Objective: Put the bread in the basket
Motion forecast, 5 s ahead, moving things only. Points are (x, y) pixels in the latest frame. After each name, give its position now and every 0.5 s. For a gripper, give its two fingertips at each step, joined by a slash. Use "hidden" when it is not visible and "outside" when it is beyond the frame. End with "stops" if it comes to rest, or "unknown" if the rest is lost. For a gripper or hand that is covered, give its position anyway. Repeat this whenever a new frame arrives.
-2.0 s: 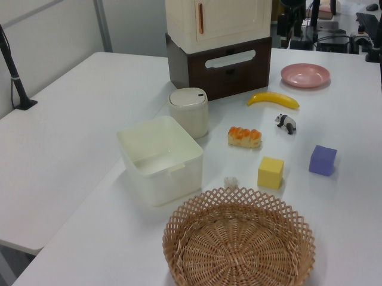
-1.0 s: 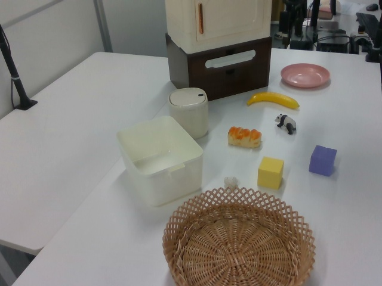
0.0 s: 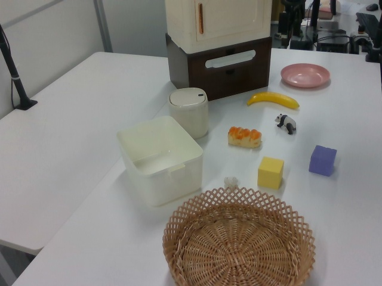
toy bread loaf: (245, 137) (245, 137) (245, 137) (245, 137) (245, 137) (244, 137) (243, 137) (250, 115) (253, 83) (262, 50) (271, 44)
gripper: (296, 36)/(286, 46) (282, 46)/(273, 53) (269, 76)/(261, 84) (259, 107)/(250, 118) (255, 134)/(245, 148) (252, 140)/(242, 153) (250, 139)/(243, 149) (258, 117)/(251, 127) (260, 87)/(252, 97) (269, 52)/(261, 62) (279, 44)/(271, 54)

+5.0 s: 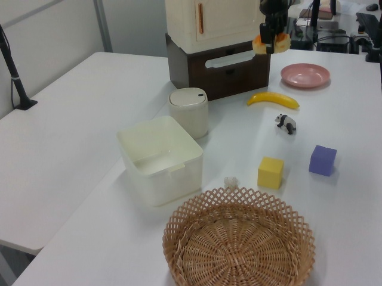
toy bread loaf: (272, 44) (252, 124) (252, 125) (252, 125) (252, 125) (252, 125) (252, 125) (252, 125) (252, 124) (251, 109) (252, 78)
panda figurine: (286, 123) (296, 122) stops
gripper: (279, 44)/(271, 54) (276, 51)/(270, 61) (270, 62)/(266, 74) (268, 65)/(264, 77) (273, 52)/(264, 67) (265, 57)/(253, 70) (262, 84)/(253, 97) (258, 109)/(250, 124) (255, 122)/(251, 134) (253, 109)/(249, 118) (256, 73)/(252, 83)

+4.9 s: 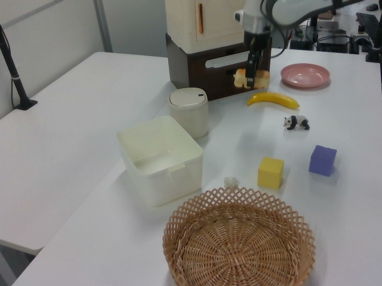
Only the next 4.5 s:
toy bread loaf: (252, 79) (255, 71) (251, 97) (258, 148) (247, 201) (237, 251) (231, 267) stops
gripper: (255, 77)/(251, 87) (261, 67)/(254, 76) (253, 92)/(247, 103) (259, 147)/(257, 162) (264, 161)/(262, 181) (265, 160)/(262, 185) (266, 137)/(259, 159) (277, 77)/(271, 92) (282, 52)/(274, 64) (284, 52)/(275, 64)

